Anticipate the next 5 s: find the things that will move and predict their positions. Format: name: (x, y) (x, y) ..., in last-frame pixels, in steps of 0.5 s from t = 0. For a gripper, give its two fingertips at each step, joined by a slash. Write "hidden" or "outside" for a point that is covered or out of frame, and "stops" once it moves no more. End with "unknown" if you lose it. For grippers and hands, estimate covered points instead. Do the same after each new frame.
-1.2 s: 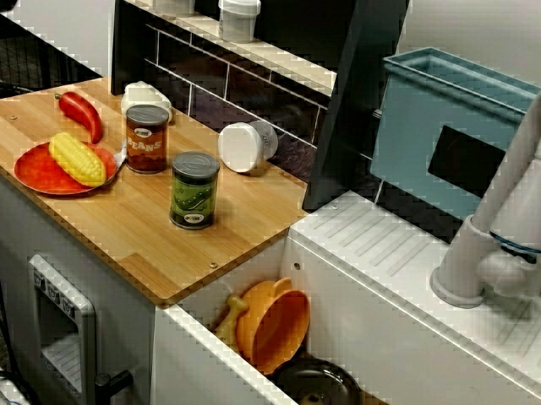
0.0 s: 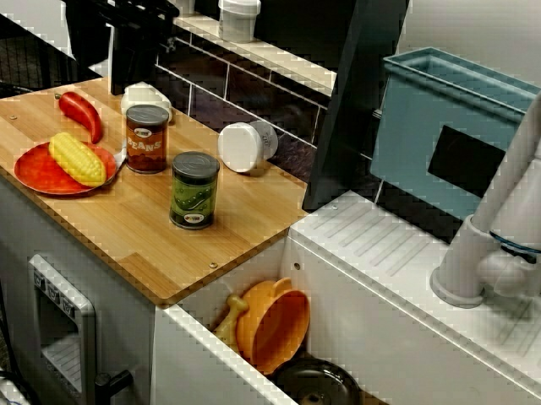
black robot gripper: (88, 65)/(127, 85) (68, 63)/(114, 76) (48, 62)/(101, 67) (47, 77)/(100, 79) (41, 99)/(90, 96) (25, 115)/(67, 114) (21, 127)/(58, 127) (33, 131)/(70, 131) (42, 138)/(79, 135) (47, 142)/(85, 136) (55, 143)/(93, 136)

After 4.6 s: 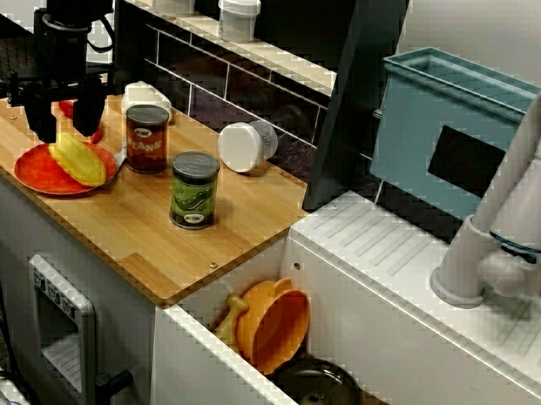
black robot gripper: (47, 143)/(85, 136) (57, 143)/(94, 136) (64, 145)/(102, 139) (69, 150)/(106, 145) (68, 151)/(105, 147) (59, 147)/(97, 142) (59, 146)/(97, 142) (56, 148)/(94, 144) (53, 154)/(91, 150) (56, 156)/(94, 151) (58, 157)/(96, 153)

